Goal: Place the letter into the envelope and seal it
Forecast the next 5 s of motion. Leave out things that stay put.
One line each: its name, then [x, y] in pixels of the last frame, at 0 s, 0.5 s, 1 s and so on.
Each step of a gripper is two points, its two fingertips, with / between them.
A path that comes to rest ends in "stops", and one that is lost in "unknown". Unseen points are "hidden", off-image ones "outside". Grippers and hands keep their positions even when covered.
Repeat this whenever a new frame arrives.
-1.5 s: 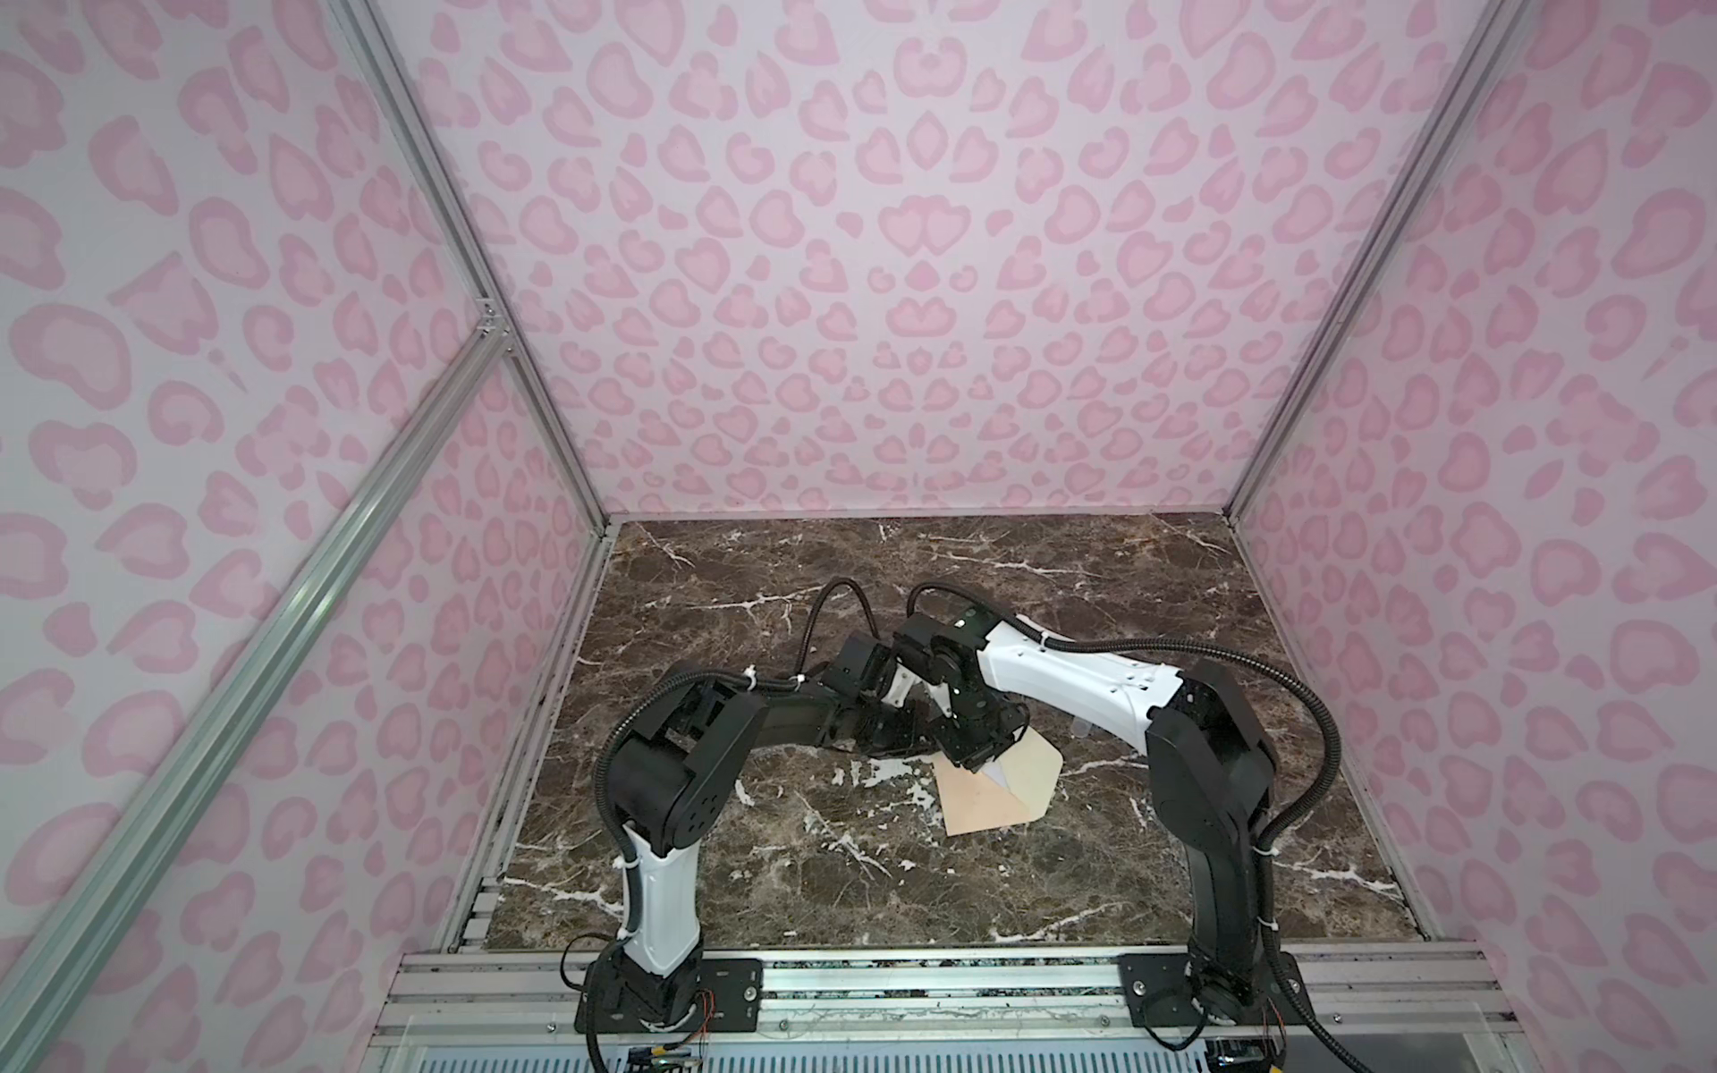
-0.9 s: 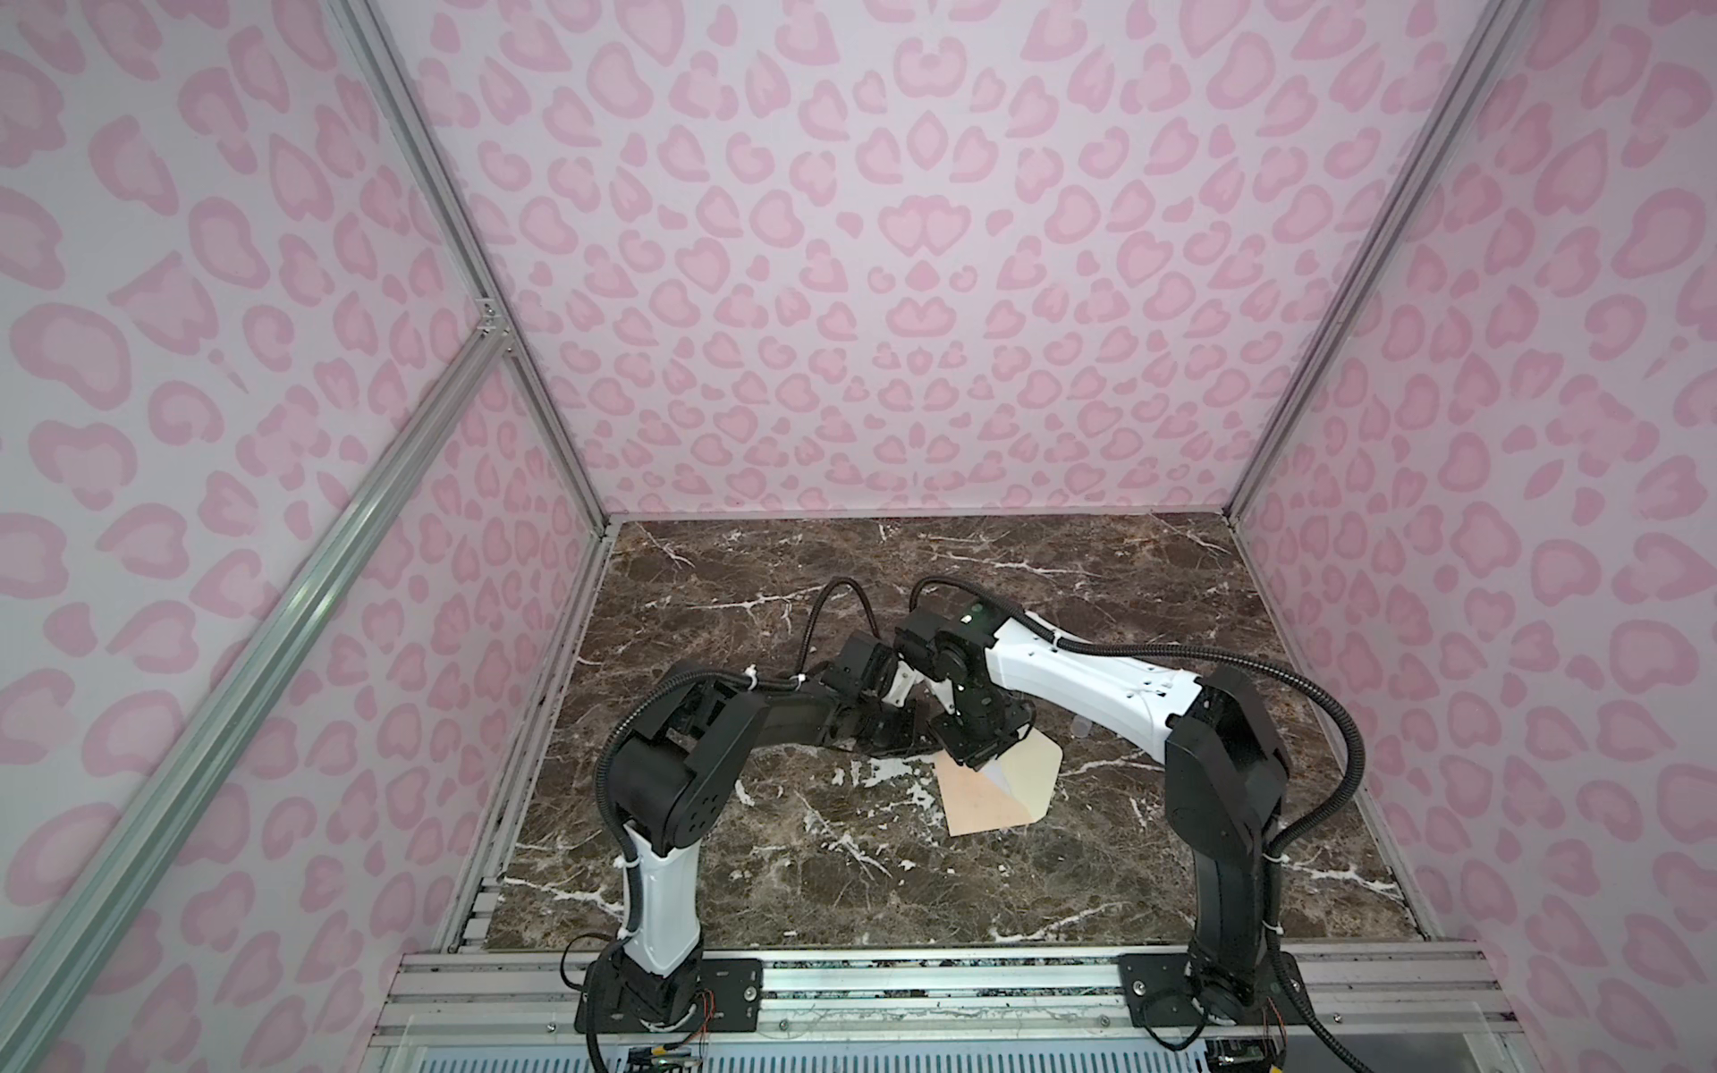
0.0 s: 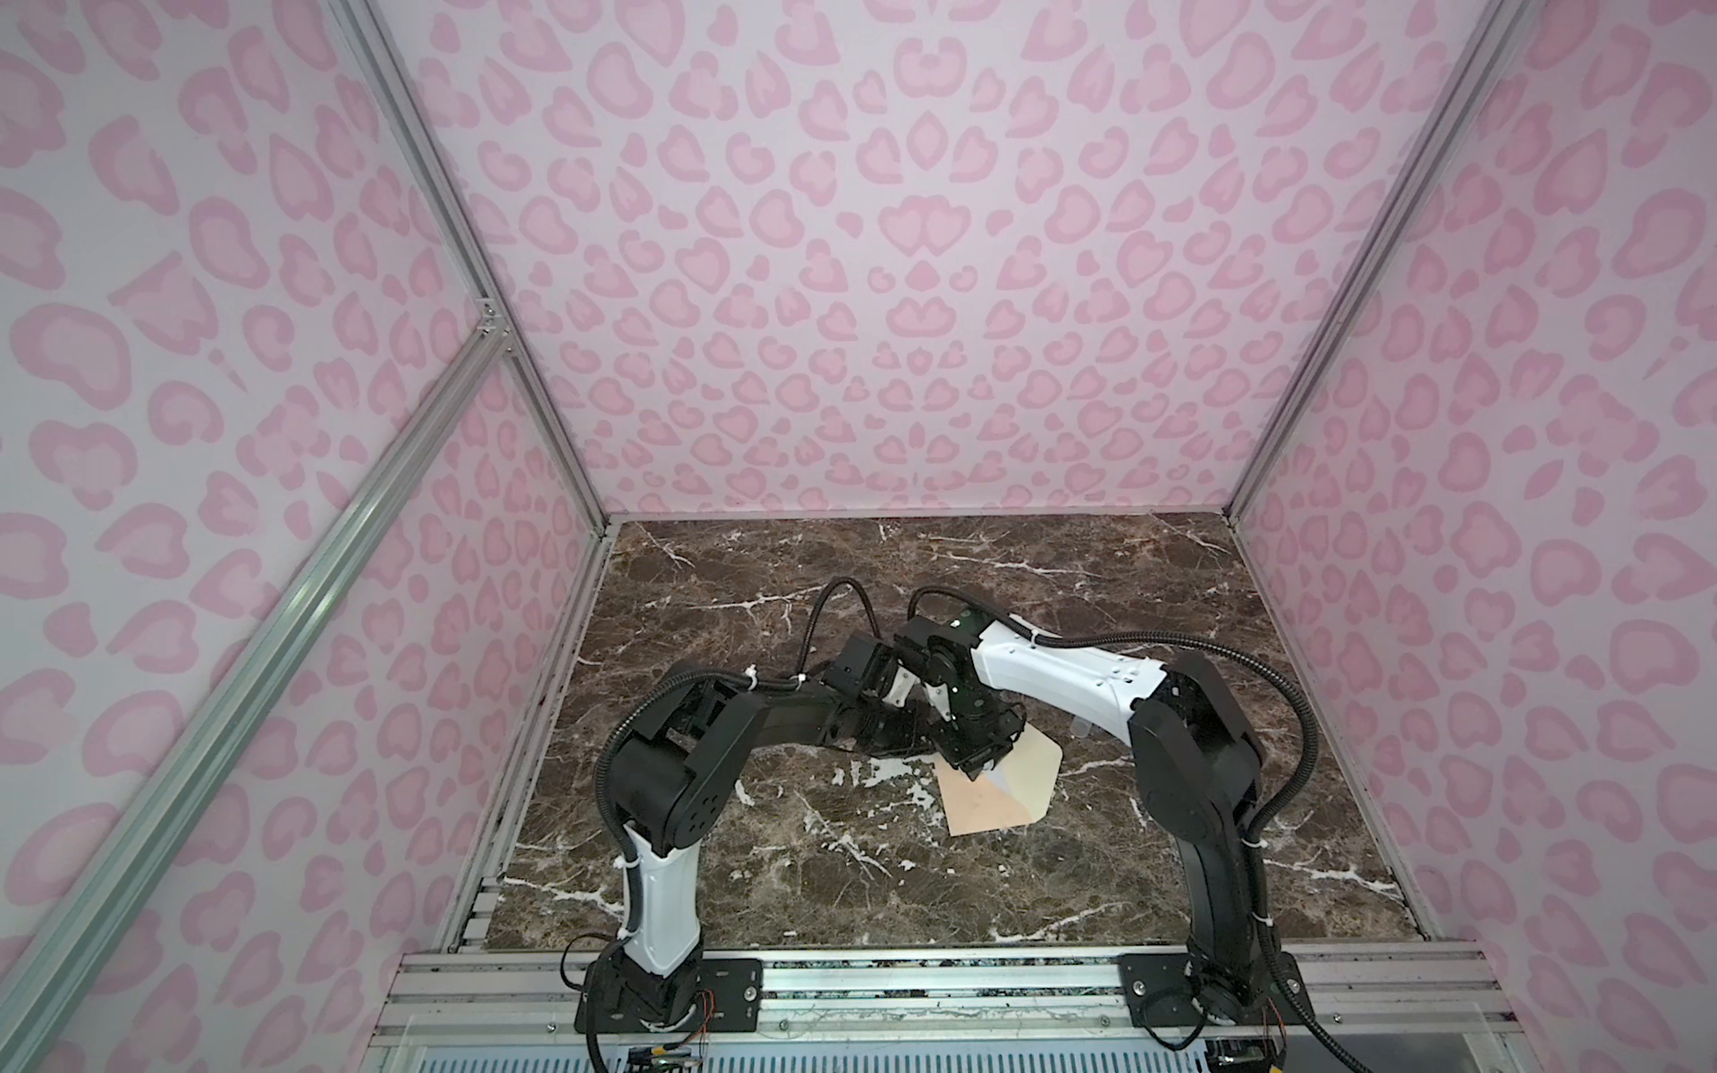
white glue stick: hidden hidden hidden hidden [1021, 696] [1006, 663] [995, 649] [990, 657] [990, 669] stops
robot's left gripper: [939, 747]/[940, 747] [939, 747]/[940, 747] [940, 747]/[941, 747] [930, 732]/[941, 731] [922, 673]/[956, 675] [938, 651]/[978, 659] [970, 648]/[1001, 656] [1001, 651]/[1018, 655] stops
robot's right gripper: [977, 779]/[989, 772] [984, 780]/[996, 773] [984, 754]/[997, 747] [1012, 744]/[1025, 739] [1025, 709]/[1038, 704] [995, 672]/[1008, 664] [983, 662]/[996, 653] [980, 670]/[993, 661] [981, 679]/[994, 669] [972, 711]/[992, 693] [975, 716]/[992, 701]

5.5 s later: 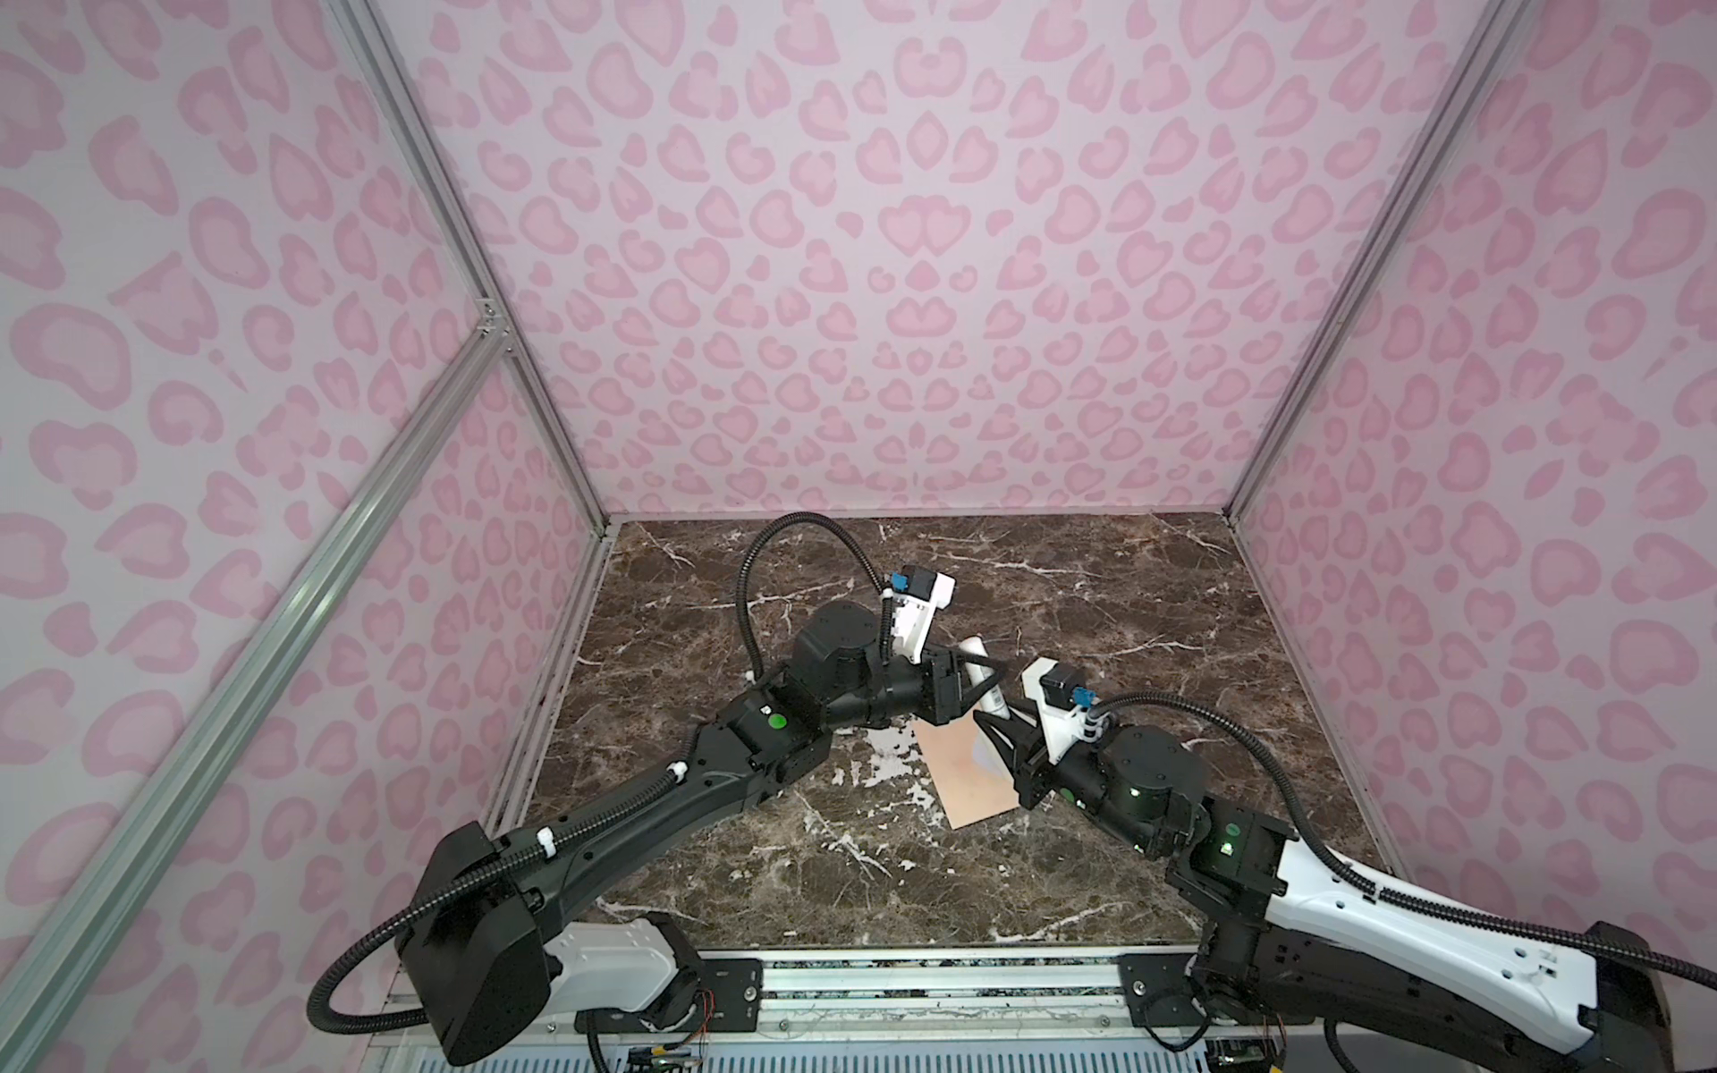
white glue stick: [985, 681] [985, 668] [982, 671] [938, 683] hidden hidden hidden hidden hidden hidden hidden
robot's left gripper: [992, 664]/[1007, 670] [988, 668]/[1010, 676] [993, 667]/[1006, 671] [952, 665]/[967, 668] [921, 725]/[935, 726] [919, 739]/[933, 739] stops
robot's right gripper: [977, 712]/[988, 702] [975, 700]/[986, 691] [973, 703]/[984, 695] [1008, 696]/[1035, 683] [1070, 676]/[1071, 676] [1069, 707]/[1070, 707] [1053, 720]/[1054, 720] [1041, 733]/[1041, 733] [1006, 741]/[1007, 741] [981, 758]/[982, 758] [980, 762]/[980, 762]

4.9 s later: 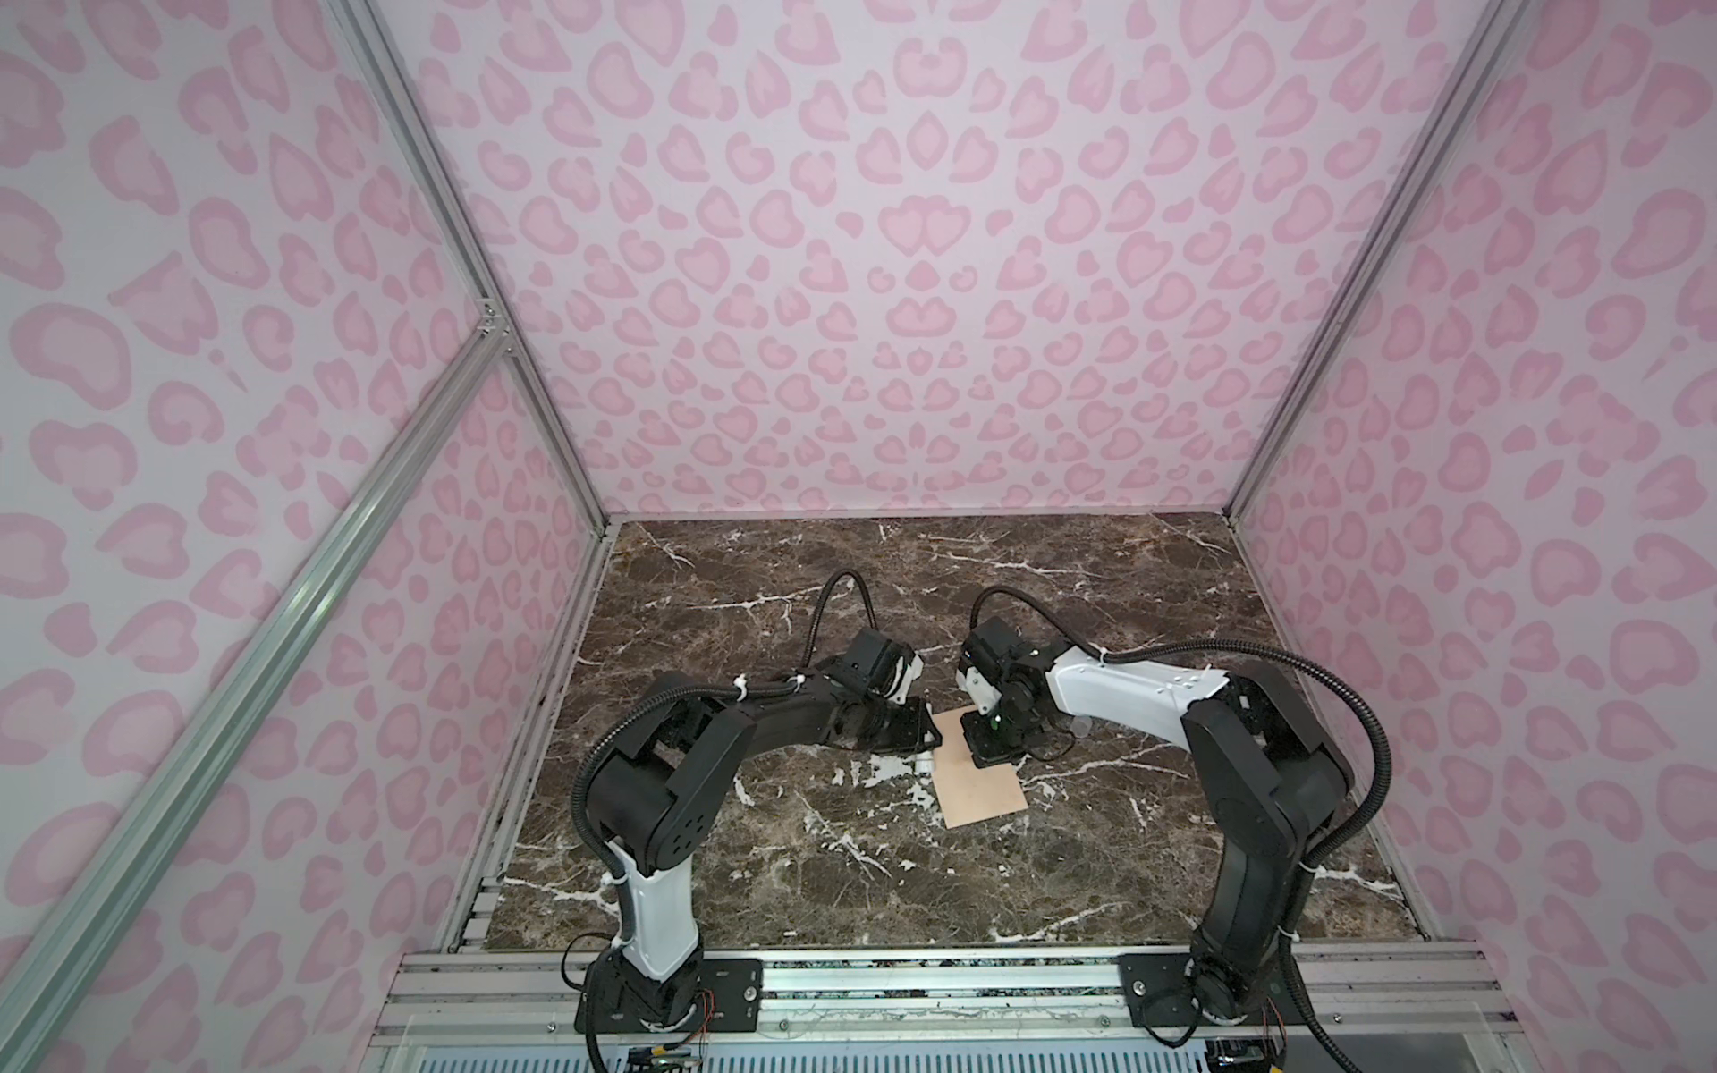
robot's left gripper: [927, 744]/[940, 743] [928, 745]/[941, 745] [925, 750]/[939, 749] [925, 751]/[938, 750] [926, 751]/[939, 750] [926, 751]/[939, 750] [925, 751]/[939, 750] [926, 750]/[939, 749] [922, 746]/[936, 745] [918, 745]/[932, 745] [914, 709]/[929, 710]
robot's right gripper: [979, 762]/[980, 761] [979, 764]/[981, 764] [977, 770]/[982, 768] [974, 772]/[982, 769] [971, 773]/[983, 769] [980, 770]/[982, 770] [975, 772]/[982, 770] [968, 774]/[983, 769] [981, 768]/[1000, 763] [991, 756]/[1010, 753] [1004, 729]/[1024, 726]

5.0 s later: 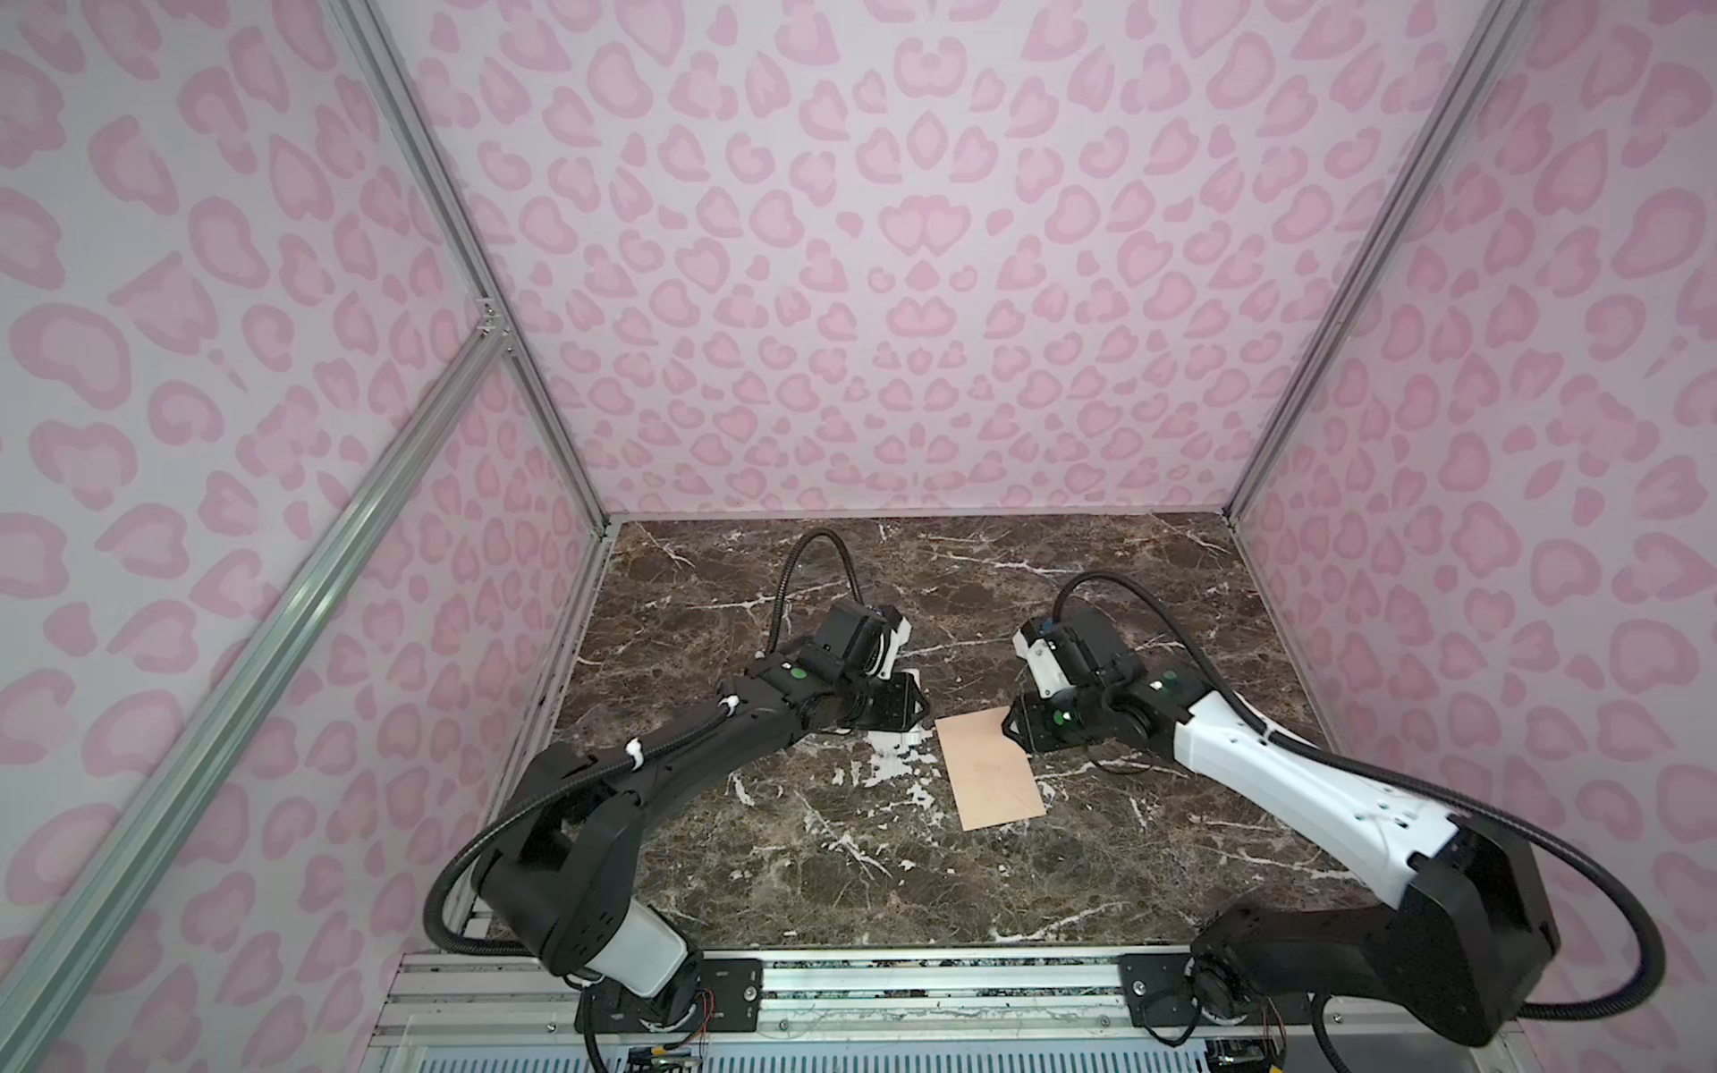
white glue stick: hidden hidden [944, 689] [944, 695] [942, 693] [933, 684] [915, 672] [896, 666] [903, 673] [925, 687] [942, 697]
robot's left gripper: [914, 709]/[929, 710] [907, 671]/[920, 677] [959, 681]/[968, 692] [961, 692]/[969, 703] [958, 687]/[967, 698] [942, 672]/[955, 680] [939, 662]/[954, 666] [891, 642]/[907, 647] [941, 679]/[949, 690] [957, 684]/[962, 697] [963, 689]/[968, 702]
robot's right gripper: [1004, 729]/[1024, 726] [986, 752]/[1000, 732] [934, 762]/[946, 729] [937, 745]/[945, 721] [940, 730]/[945, 718] [923, 720]/[935, 709] [922, 716]/[938, 709] [945, 729]/[970, 707] [944, 743]/[955, 716] [929, 751]/[934, 725] [929, 741]/[931, 729]

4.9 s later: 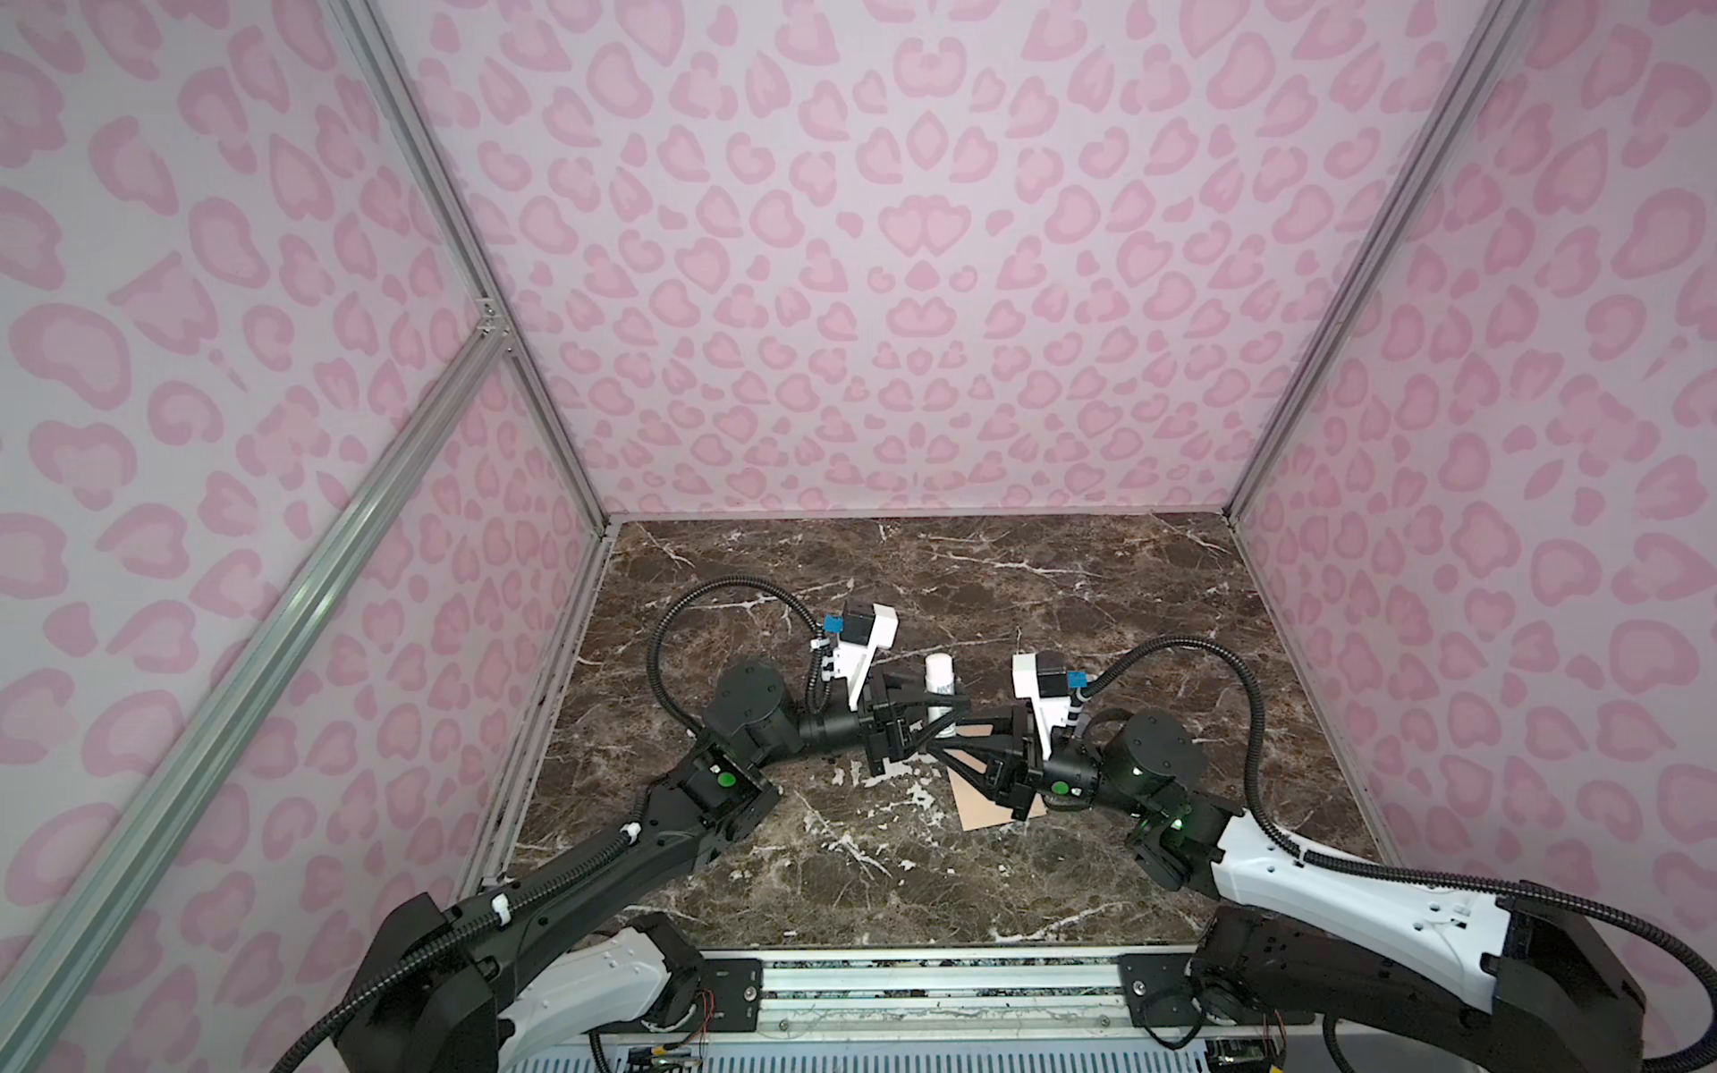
white glue stick: [942, 697] [946, 697] [950, 697] [945, 697] [936, 692] [939, 697] [942, 703] [952, 711] [950, 705] [942, 681] [928, 665]
robot's left gripper: [963, 690]/[968, 703] [966, 688]/[972, 701] [960, 683]/[971, 694] [952, 679]/[965, 687] [943, 676]/[956, 683] [899, 659]/[914, 665] [960, 693]/[967, 706] [971, 704]/[977, 717] [969, 695]/[975, 709] [956, 665]/[967, 675] [940, 647]/[953, 654]
robot's right gripper: [928, 743]/[931, 728] [937, 739]/[940, 727] [943, 734]/[951, 722] [938, 727]/[952, 717] [938, 727]/[953, 717] [973, 742]/[992, 719] [945, 767]/[954, 737] [948, 751]/[953, 732] [947, 741]/[952, 726] [939, 714]/[951, 701] [926, 701]/[943, 690]

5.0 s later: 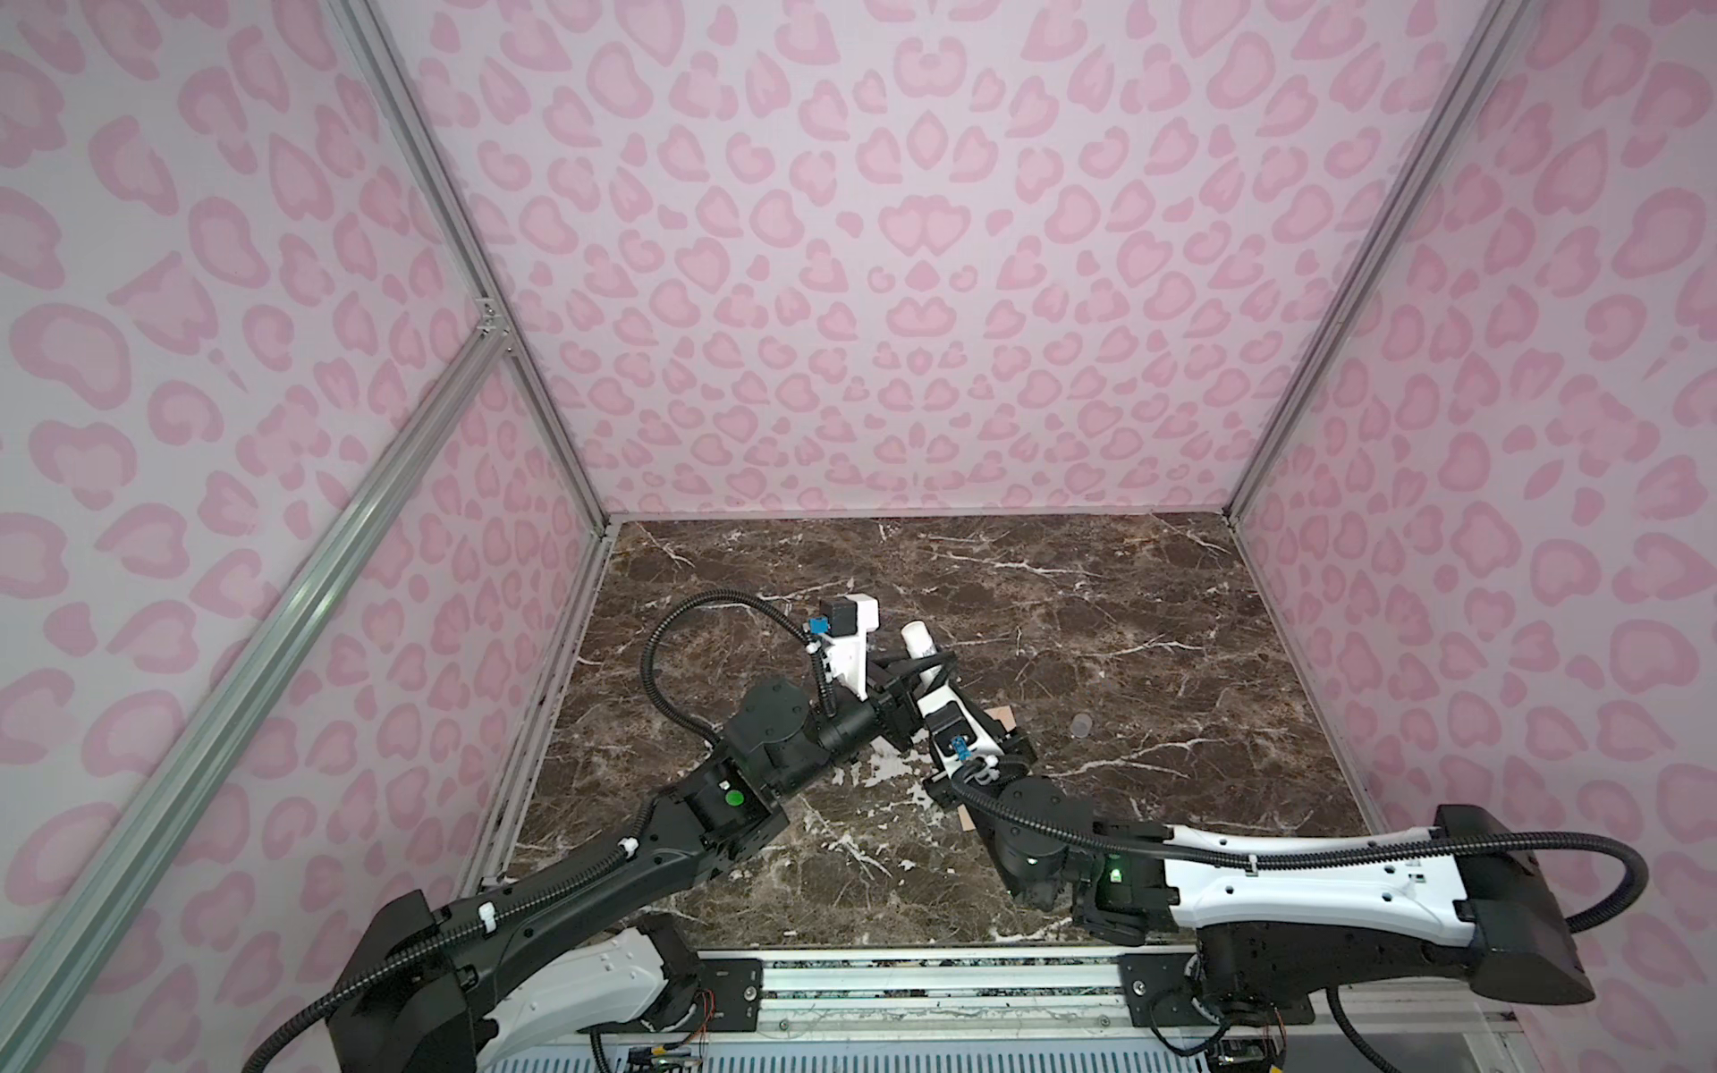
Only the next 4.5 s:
white glue stick: [928, 665] [885, 655] [908, 669] [929, 680] [935, 682] [939, 684] [938, 681] [929, 670] [909, 664] [888, 659]
robot's left gripper: [940, 647]/[953, 654] [894, 638]/[908, 642] [922, 652]/[932, 661] [949, 671]/[955, 682] [953, 670]/[958, 682] [960, 677]/[965, 688] [960, 676]/[965, 687] [942, 658]/[953, 667] [934, 656]/[946, 663] [908, 646]/[922, 651]
robot's right gripper: [926, 701]/[943, 690] [929, 718]/[954, 697] [954, 728]/[968, 705] [934, 746]/[940, 721] [938, 737]/[946, 707] [938, 724]/[945, 700] [938, 724]/[942, 709] [927, 707]/[937, 695] [919, 706]/[937, 696] [910, 716]/[941, 697]

